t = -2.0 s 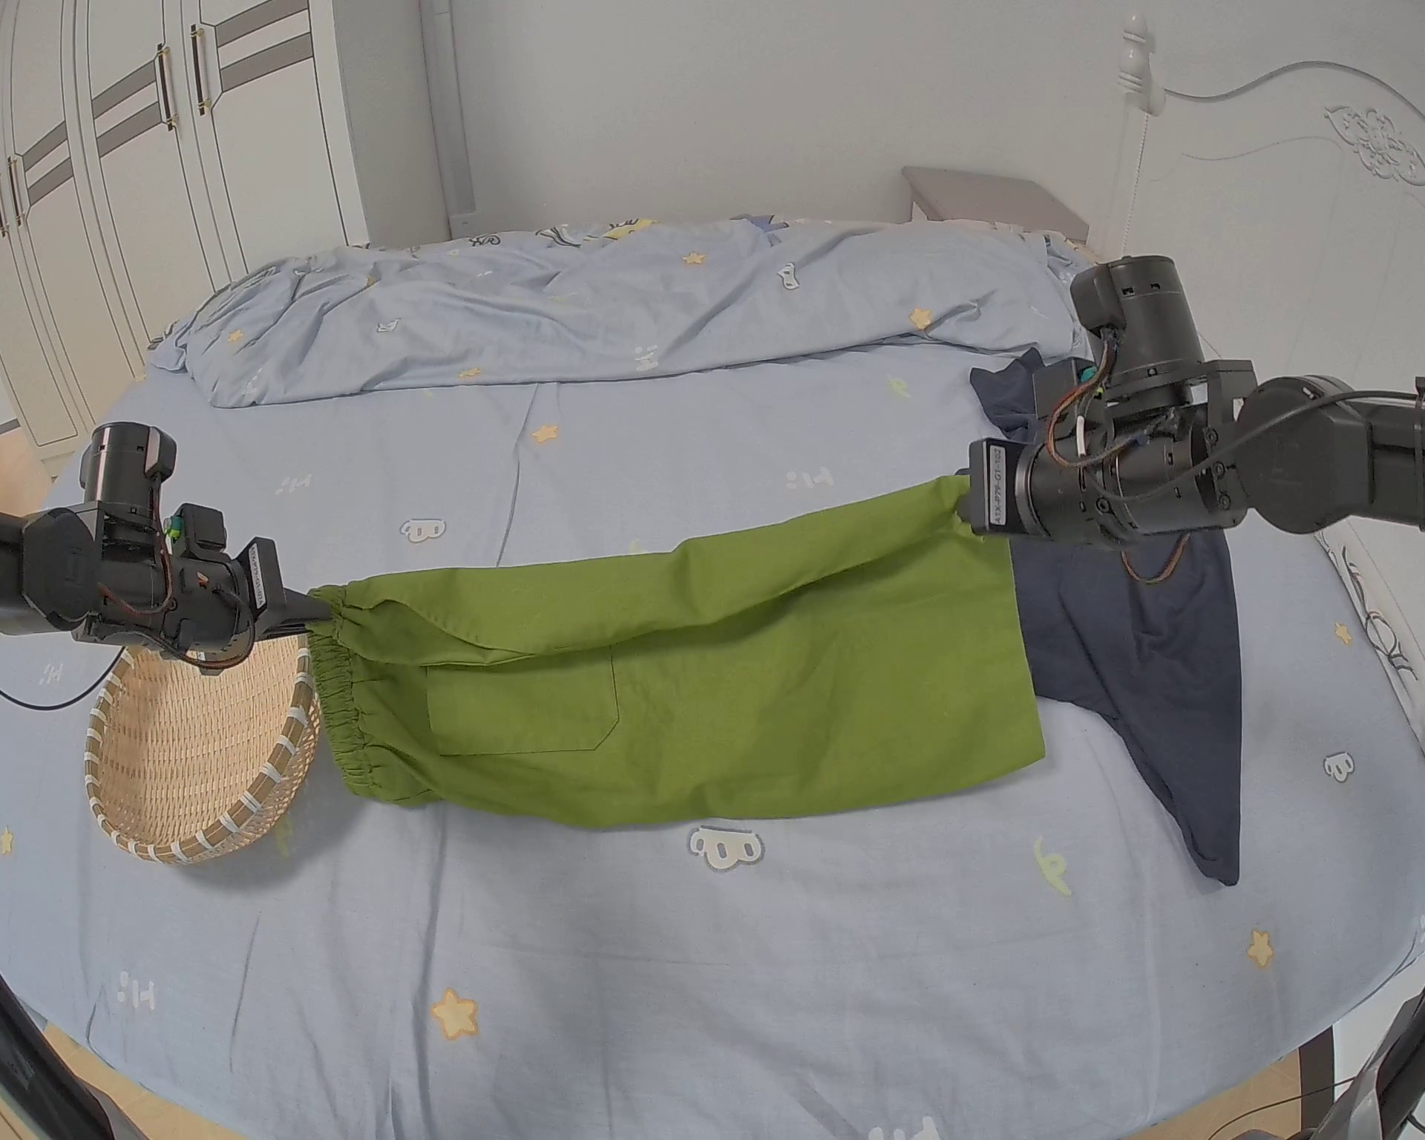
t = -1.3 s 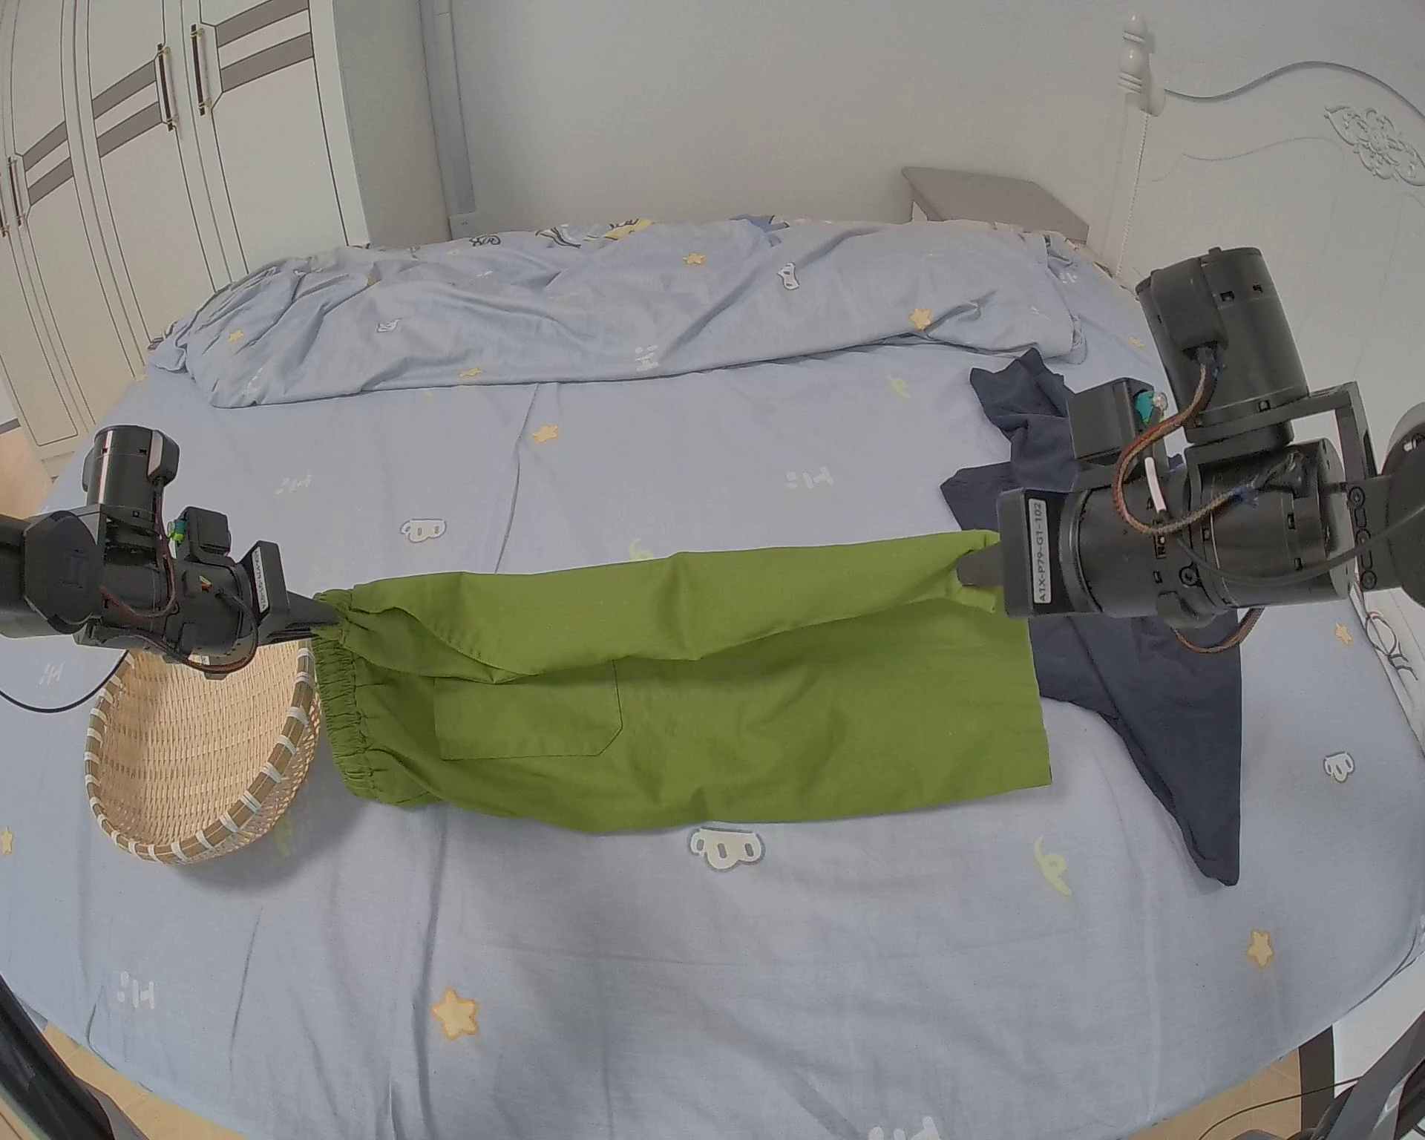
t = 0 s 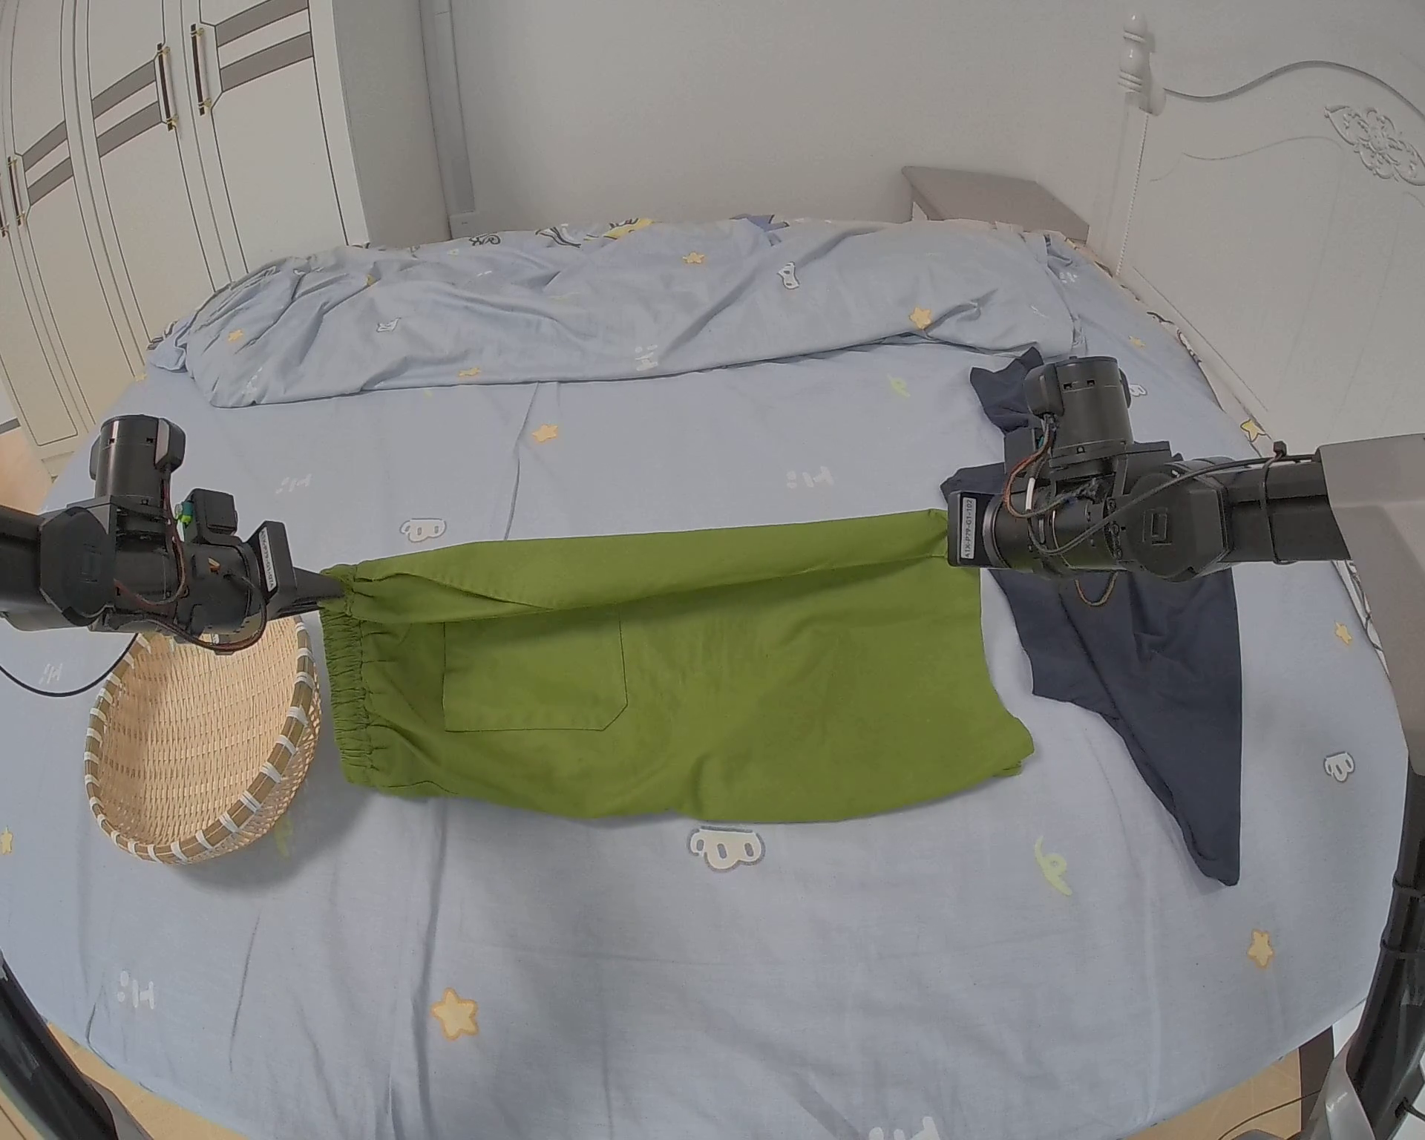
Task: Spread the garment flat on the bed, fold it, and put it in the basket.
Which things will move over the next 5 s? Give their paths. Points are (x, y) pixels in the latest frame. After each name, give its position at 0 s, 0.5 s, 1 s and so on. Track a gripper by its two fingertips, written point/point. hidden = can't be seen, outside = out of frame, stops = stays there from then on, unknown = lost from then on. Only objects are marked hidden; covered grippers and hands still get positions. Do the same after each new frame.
woven wicker basket: (203, 735) (203, 735) (203, 735) (201, 735) (200, 735) (200, 735) (200, 735) (193, 732) (180, 725) stops
robot's left gripper: (331, 593)/(337, 588) (344, 594)/(350, 589) (349, 605)/(355, 600) (331, 628)/(387, 587) (378, 629)/(446, 578) (406, 580)/(466, 521) (389, 568)/(447, 505) (372, 675)/(435, 611) (355, 725)/(425, 681) (369, 721)/(429, 675) (383, 722)/(434, 674)
robot's right gripper: (958, 536)/(965, 536) (961, 545)/(967, 546) (954, 552)/(961, 552) (930, 560)/(956, 561) (892, 562)/(984, 565) (916, 531)/(1012, 545) (960, 524)/(1056, 545) (1005, 532)/(1093, 563) (1013, 532)/(1101, 564) (1012, 536)/(1099, 567) (1001, 546)/(1084, 579)

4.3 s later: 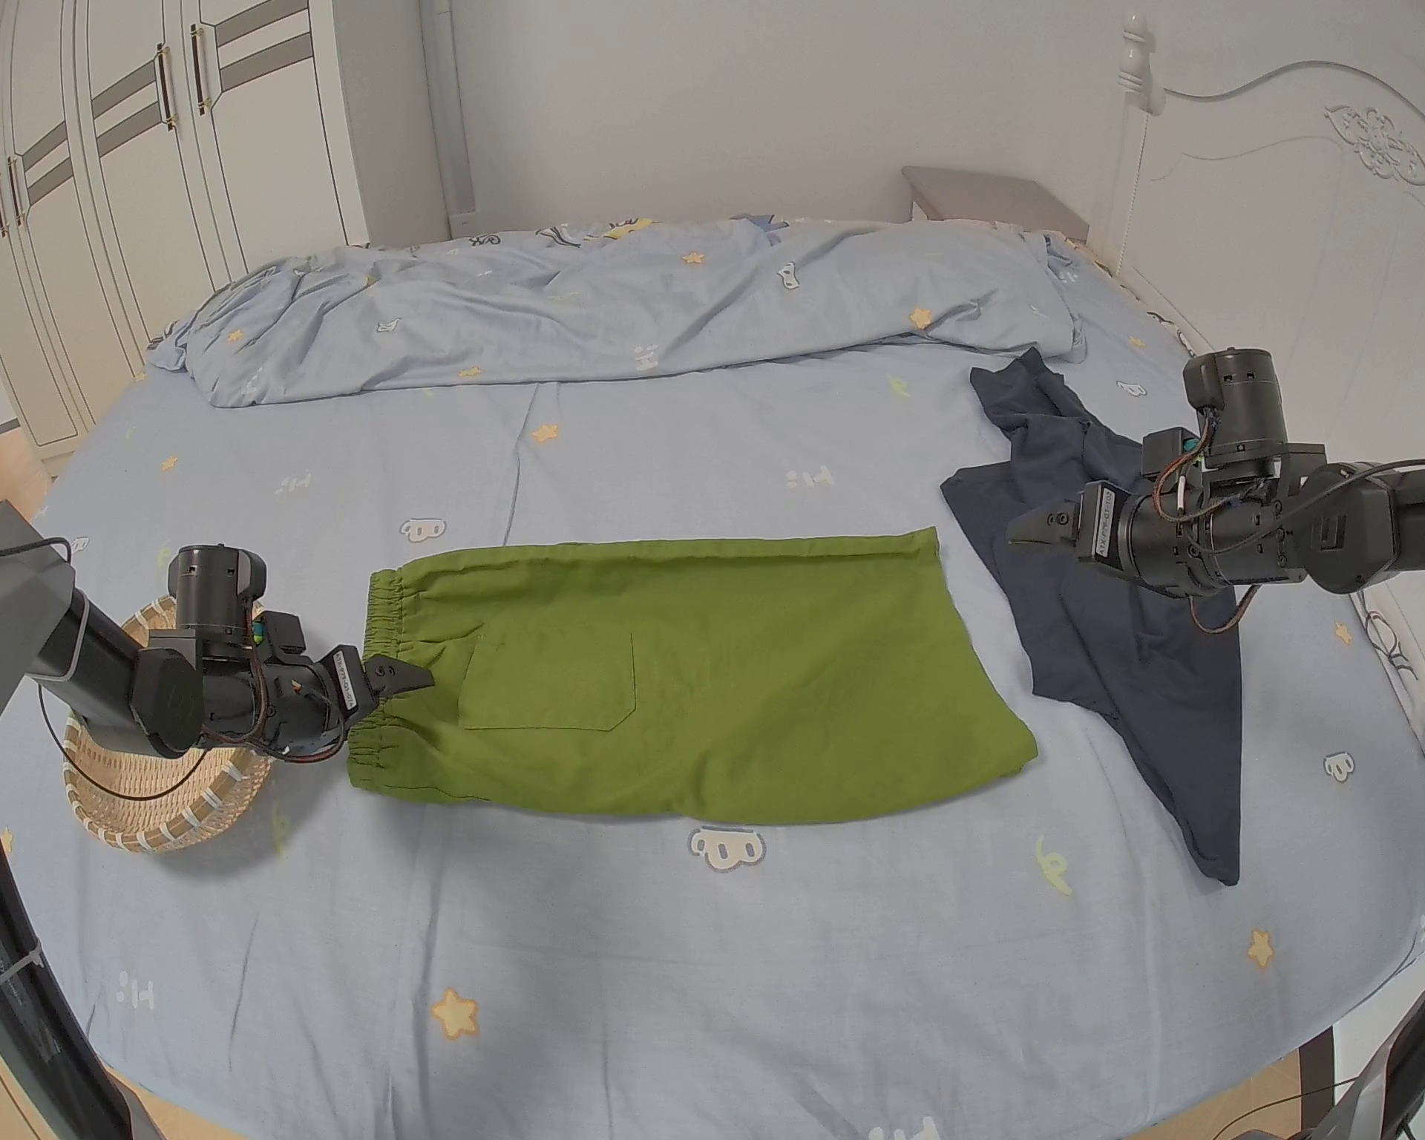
green shorts: (684, 677) (684, 677) (684, 677) (682, 677) (677, 676) (672, 672) (672, 673) (672, 674) (671, 675) (670, 732) (675, 853)
robot's left gripper: (360, 721)/(429, 678) (382, 722)/(434, 674) (374, 720)/(424, 672) (397, 703)/(403, 697) (395, 680)/(402, 671) (383, 646)/(391, 636) (384, 648)/(392, 639) (384, 649)/(392, 640) (380, 649)/(388, 640) (359, 699)/(367, 691) (325, 825)/(335, 820)
robot's right gripper: (1013, 533)/(1101, 564) (1001, 540)/(1086, 572) (1000, 556)/(1082, 588) (997, 562)/(1079, 594) (994, 572)/(1066, 613) (980, 630)/(1047, 668) (946, 683)/(1010, 720) (945, 719)/(994, 742) (977, 726)/(982, 729) (1009, 770)/(1015, 772) (1043, 924)/(1049, 925)

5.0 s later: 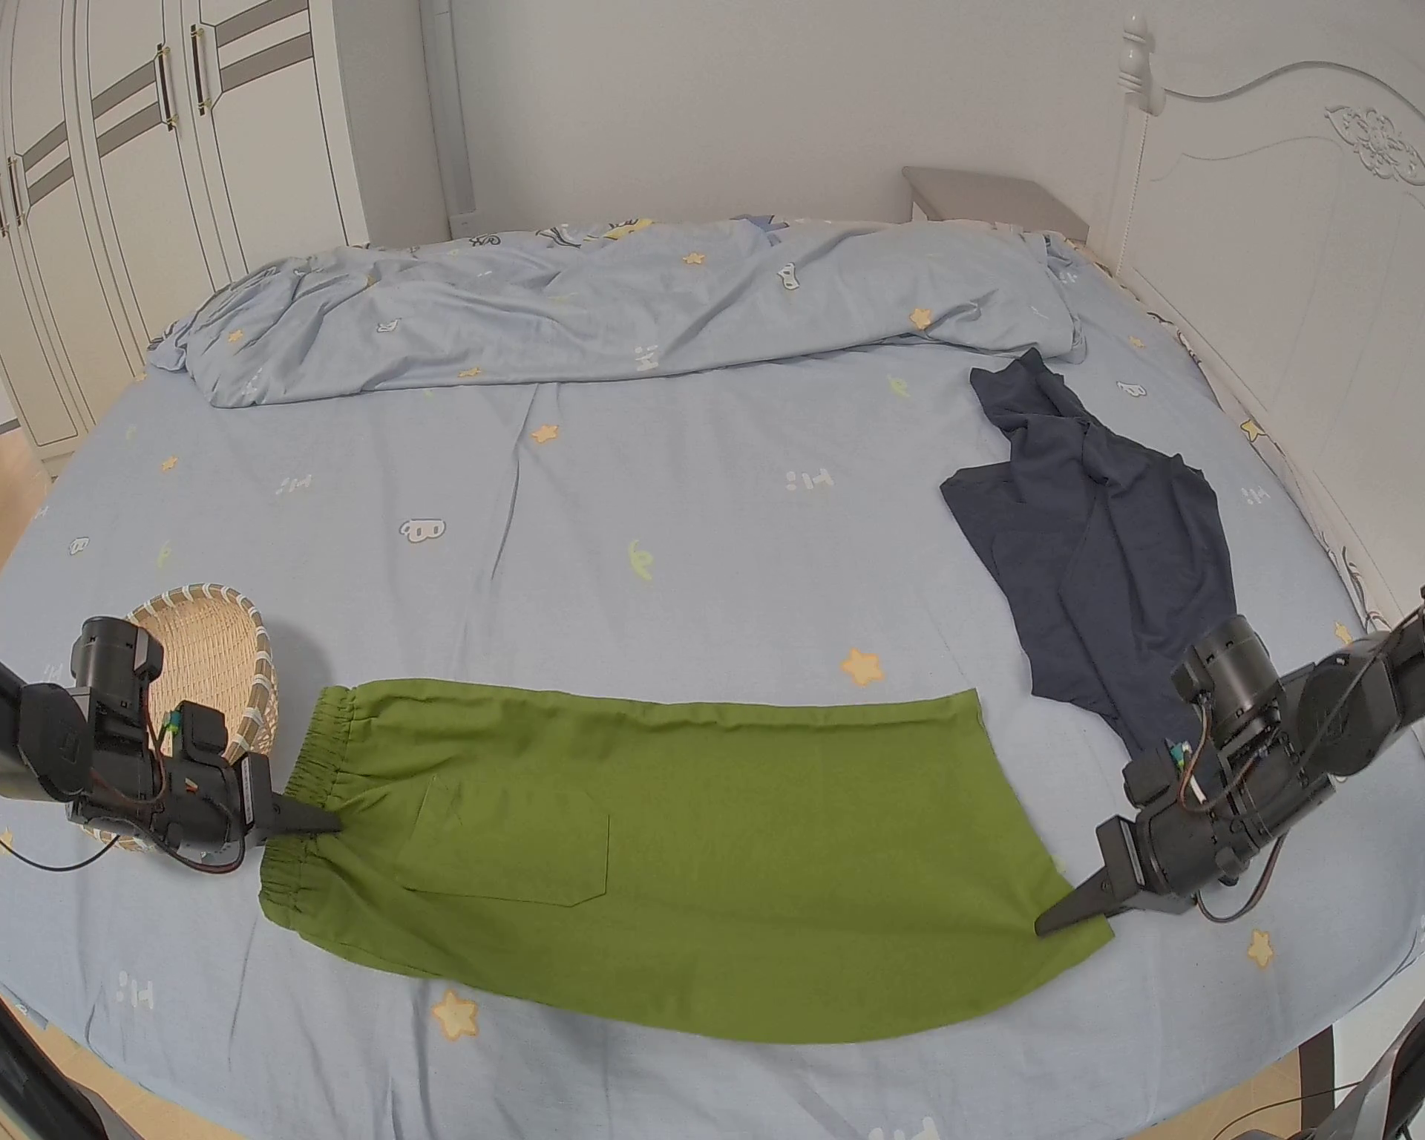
green shorts: (675, 853) (666, 900) (655, 917) (619, 906) (598, 898) (637, 902) (715, 902) (728, 926) (734, 932) stops
robot's left gripper: (325, 825)/(335, 820) (294, 852)/(303, 848) (297, 852)/(306, 849) (246, 805)/(255, 801) (235, 779)/(246, 777) (402, 753)/(420, 753) (646, 769)/(673, 766) (718, 850)/(745, 851) (737, 860)/(908, 846) (559, 820)/(667, 780) (506, 891)/(583, 879)
robot's right gripper: (1043, 924)/(1049, 925) (1039, 992)/(1045, 991) (998, 1002)/(1071, 994) (1034, 832)/(1124, 821) (1039, 818)/(1129, 808) (1045, 813)/(1134, 803) (1046, 812)/(1136, 802) (1045, 819)/(1135, 807) (1047, 824)/(1137, 812) (1050, 816)/(1139, 805) (1054, 814)/(1142, 799)

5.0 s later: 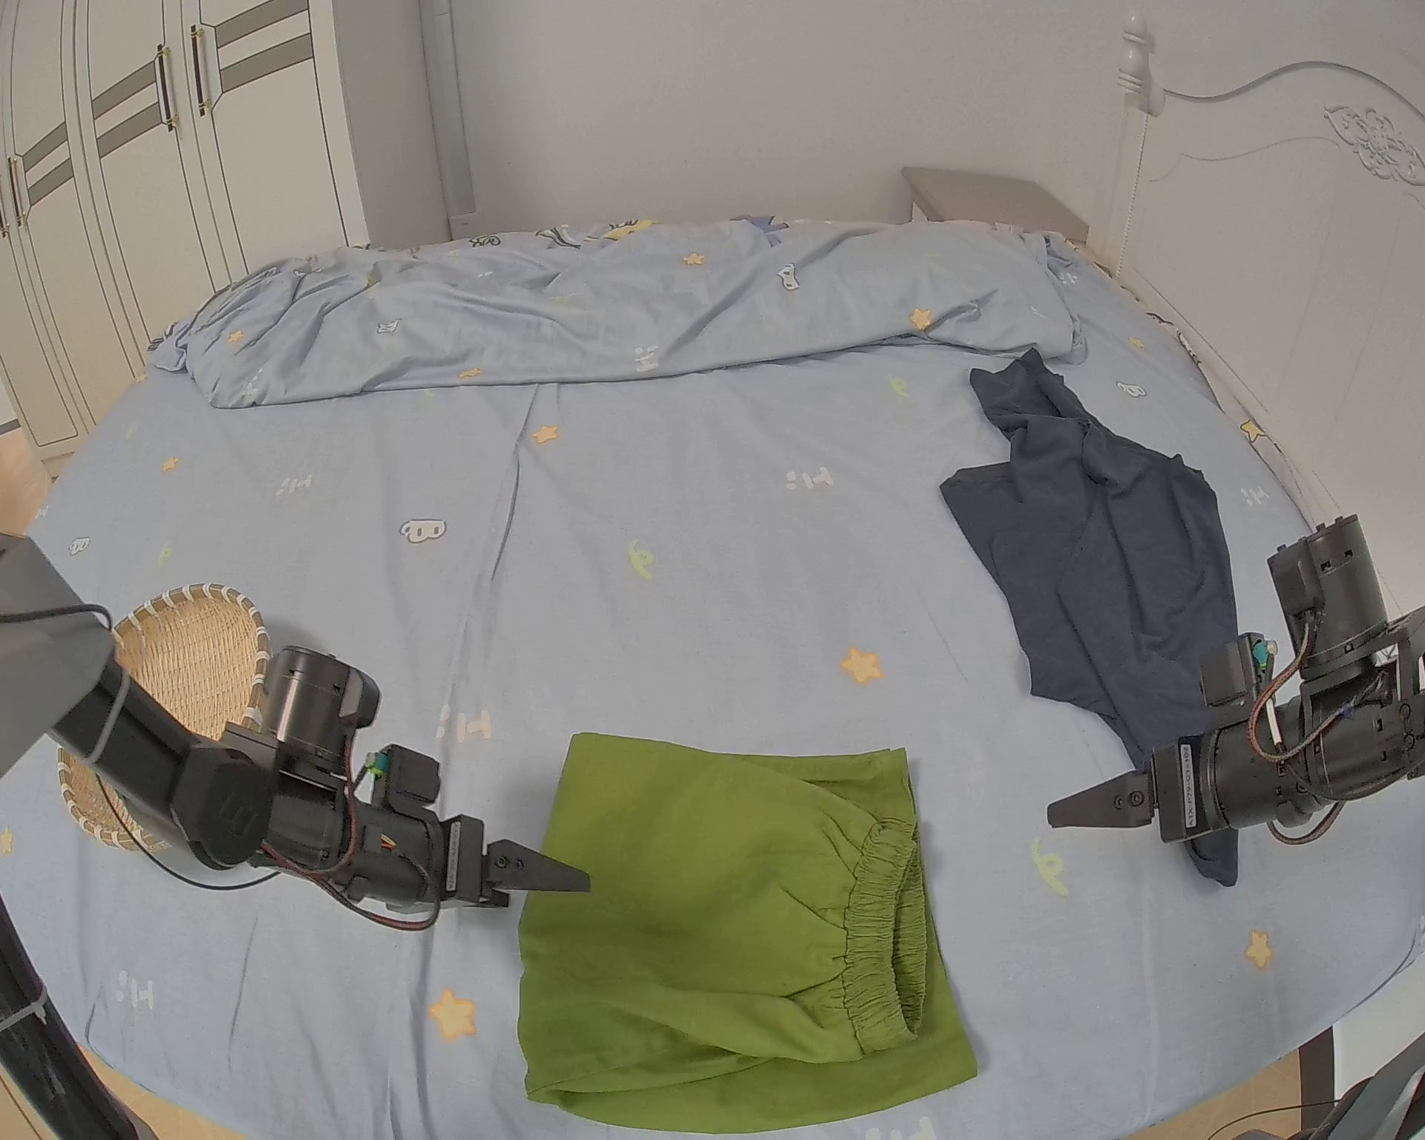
green shorts: (737, 935) (737, 935) (721, 914) (672, 888) (601, 859) (530, 829) (502, 820) (503, 824) (450, 699) (363, 655) (346, 669)
woven wicker basket: (167, 717) (167, 717) (167, 717) (177, 720) (193, 725) (209, 730) (264, 743) (343, 759) stops
robot's left gripper: (506, 891)/(583, 879) (599, 913)/(681, 897) (653, 911)/(661, 908) (559, 837)/(567, 833) (436, 704)/(443, 697) (469, 729)/(477, 723) (496, 759)/(504, 754) (496, 766)/(504, 766) (404, 631)/(410, 633) (286, 525)/(292, 524) (270, 687)/(277, 684)

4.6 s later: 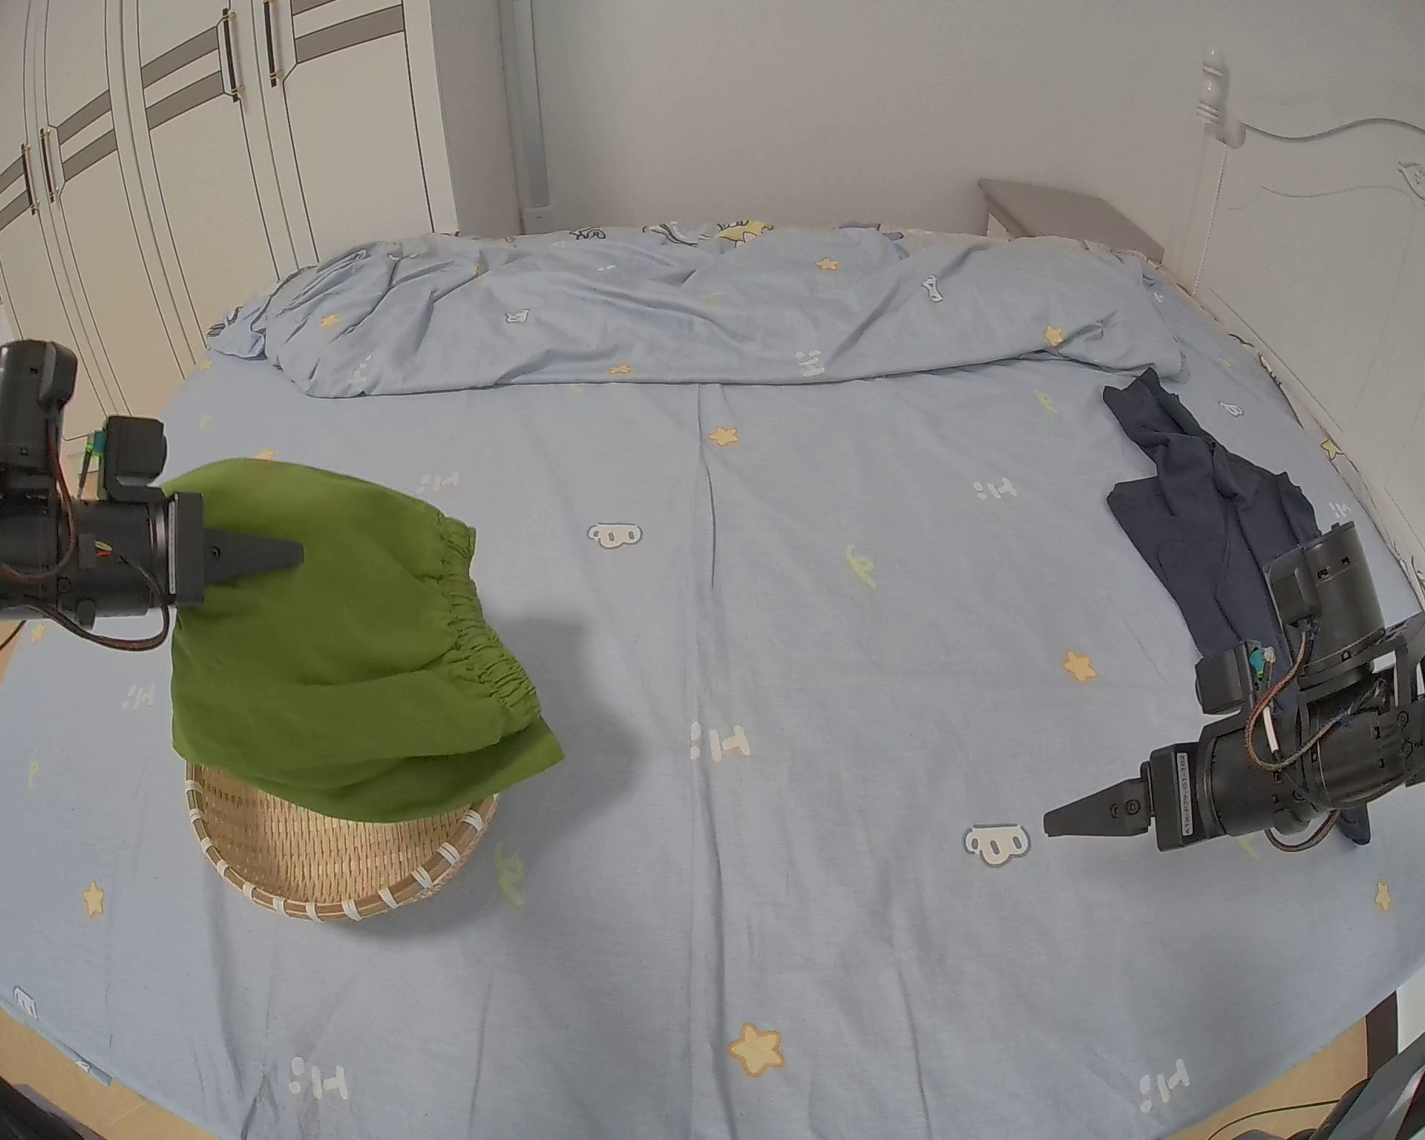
green shorts: (345, 646) (346, 675) (347, 704) (347, 721) stops
robot's left gripper: (291, 552)/(298, 551) (270, 704)/(276, 701) (296, 780)/(303, 779) (252, 766)/(333, 756) (161, 684)/(250, 699) (43, 787)/(136, 859) (86, 974)/(194, 1084) (62, 974)/(159, 1023) (60, 961)/(158, 1009) stops
robot's right gripper: (1050, 823)/(1139, 808) (1043, 834)/(1133, 815) (1043, 838)/(1133, 818) (1043, 838)/(1133, 818) (1089, 836)/(1177, 805) (1280, 941)/(1337, 859) (1331, 1050)/(1389, 955) (1317, 1037)/(1396, 957) (1318, 968)/(1402, 912) (1309, 967)/(1394, 908) (1306, 968)/(1389, 905)

